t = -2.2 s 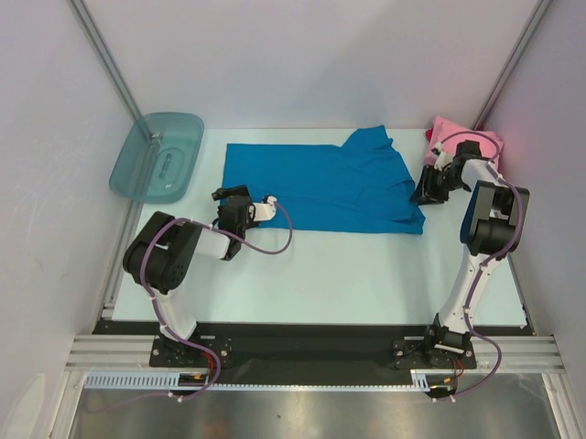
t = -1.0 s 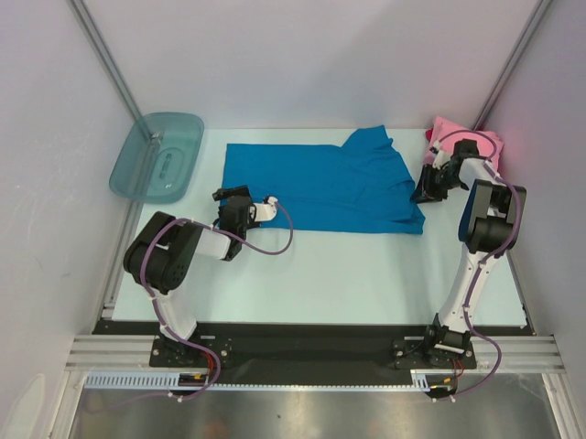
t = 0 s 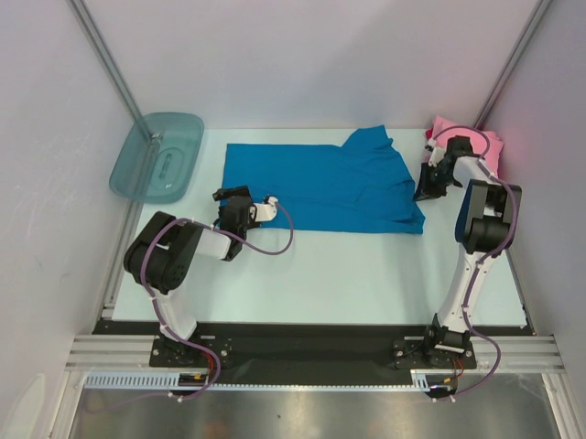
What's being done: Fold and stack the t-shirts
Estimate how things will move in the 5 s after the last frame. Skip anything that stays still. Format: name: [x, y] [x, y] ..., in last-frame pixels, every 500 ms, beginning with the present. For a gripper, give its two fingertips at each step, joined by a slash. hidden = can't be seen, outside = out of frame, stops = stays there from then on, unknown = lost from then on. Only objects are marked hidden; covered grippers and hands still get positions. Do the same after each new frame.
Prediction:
robot's right gripper: [414, 199]/[415, 199] [412, 190]/[412, 190] [404, 183]/[404, 183] [406, 170]/[406, 170] [407, 158]/[407, 158] [406, 154]/[406, 154] [394, 153]/[404, 151] [399, 181]/[412, 179] [419, 217]/[419, 217] [413, 220]/[413, 220] [412, 223]/[412, 223]

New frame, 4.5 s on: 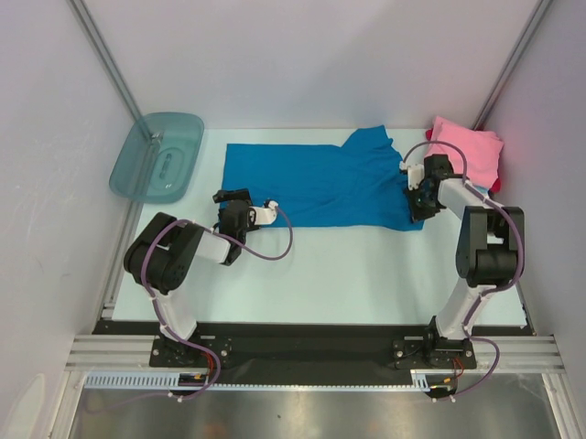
blue t-shirt: [324, 183] [326, 184] [328, 184] [332, 186] stops
robot's left gripper: [222, 192]/[231, 215] [221, 192]/[230, 215] [222, 191]/[230, 215] [208, 184]/[219, 208] [204, 164]/[218, 188] [231, 166]/[246, 191] [239, 160]/[251, 186] [240, 161]/[252, 187] [240, 158]/[252, 183] [242, 155]/[254, 181] [244, 155]/[256, 181]
robot's right gripper: [412, 222]/[412, 222] [413, 223]/[413, 223] [428, 222]/[428, 222] [433, 224]/[441, 221] [401, 192]/[413, 185] [402, 166]/[413, 161] [385, 167]/[393, 162] [368, 177]/[377, 172] [369, 183]/[376, 179] [371, 187]/[374, 185] [370, 187]/[375, 184]

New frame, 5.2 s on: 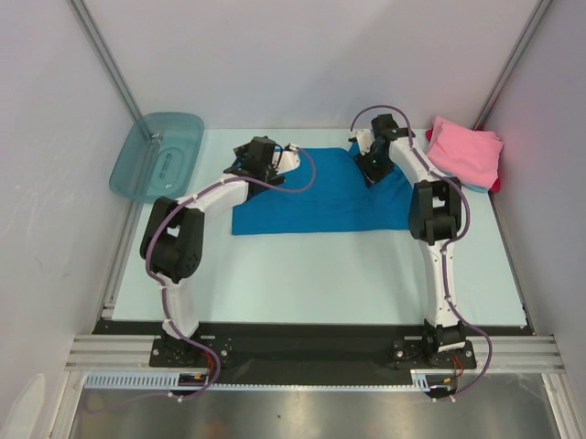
robot's left gripper: [245, 152]/[257, 178] [249, 154]/[260, 180] [251, 154]/[262, 181] [251, 153]/[263, 179] [252, 153]/[264, 179] [253, 153]/[265, 179] [254, 152]/[266, 178] [255, 152]/[266, 178] [247, 177]/[256, 203] [244, 181]/[253, 207] [246, 183]/[254, 209]
robot's right gripper: [368, 186]/[375, 181] [368, 185]/[371, 183] [368, 184]/[369, 184] [369, 182]/[370, 181] [368, 180]/[368, 180] [364, 177]/[364, 177] [362, 173]/[362, 173] [358, 178]/[371, 168] [409, 178]/[409, 178] [407, 182]/[407, 182] [412, 183]/[412, 183]

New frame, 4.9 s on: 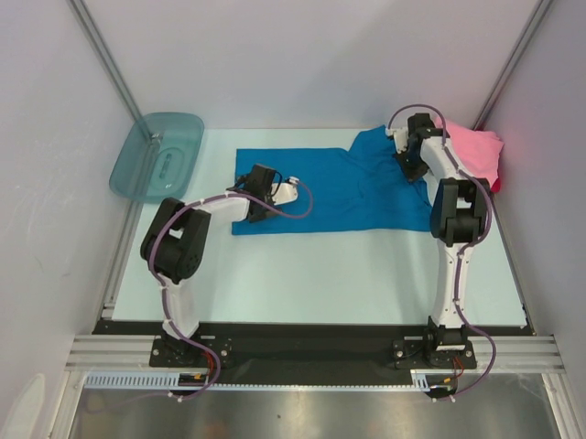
blue t-shirt: [336, 187] [336, 187] [336, 187] [336, 187] [334, 187] [332, 187] [331, 187] [331, 187] [331, 188] [328, 189] [322, 190]
robot's left gripper: [245, 183]/[253, 210] [247, 181]/[255, 207] [241, 181]/[249, 207] [235, 181]/[244, 207] [232, 181]/[241, 207] [222, 174]/[233, 200] [235, 178]/[244, 205] [245, 192]/[251, 218] [241, 196]/[243, 223] [232, 198]/[233, 225] [223, 199]/[225, 225]
robot's right gripper: [411, 183]/[411, 183] [407, 190]/[407, 190] [407, 199]/[407, 199] [418, 199]/[418, 199] [420, 195]/[420, 195] [416, 178]/[417, 177] [420, 198]/[420, 198] [426, 190]/[426, 190] [429, 180]/[429, 180] stops

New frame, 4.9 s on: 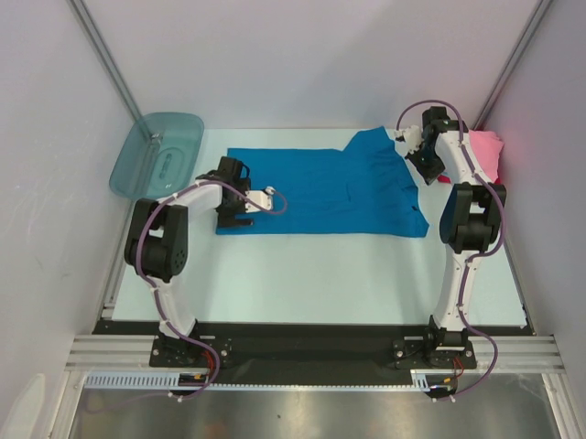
blue t-shirt: [324, 189] [308, 194] stops
robot's left gripper: [226, 198]/[227, 225] [205, 204]/[209, 230] [205, 190]/[213, 216] [217, 193]/[225, 218] [220, 193]/[228, 218] [219, 189]/[229, 214] [219, 172]/[230, 197] [227, 211]/[227, 211] [214, 200]/[228, 224] [180, 183]/[204, 202] [171, 178]/[197, 197]
robot's right gripper: [428, 184]/[428, 184] [422, 191]/[422, 191] [402, 210]/[402, 210] [394, 207]/[394, 207] [398, 205]/[398, 205] [398, 204]/[401, 203] [389, 186]/[389, 186] [384, 202]/[384, 202] [361, 216]/[361, 216] [332, 226]/[332, 226] [323, 227]/[323, 227]

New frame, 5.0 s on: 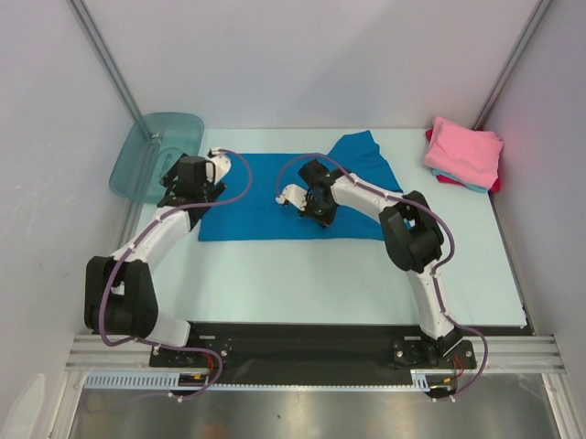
blue t-shirt: [307, 194] [307, 195] [310, 200] [310, 200] [310, 200] [310, 200] [310, 200] [310, 200] [311, 200] [315, 202] [327, 209]
robot's left gripper: [171, 178]/[197, 196] [163, 172]/[190, 189] [159, 165]/[187, 182] [160, 162]/[188, 179] [160, 154]/[188, 171] [163, 149]/[190, 166] [164, 148]/[191, 166] [166, 146]/[193, 164] [167, 145]/[194, 163] stops
robot's right gripper: [323, 227]/[323, 227] [326, 237]/[326, 237] [335, 256]/[335, 256] [336, 242]/[337, 239] [382, 226]/[382, 226] [389, 226]/[389, 226] [399, 229]/[399, 229] [405, 239]/[405, 239] [404, 242]/[404, 242] [413, 247]/[413, 247] [426, 257]/[426, 256]

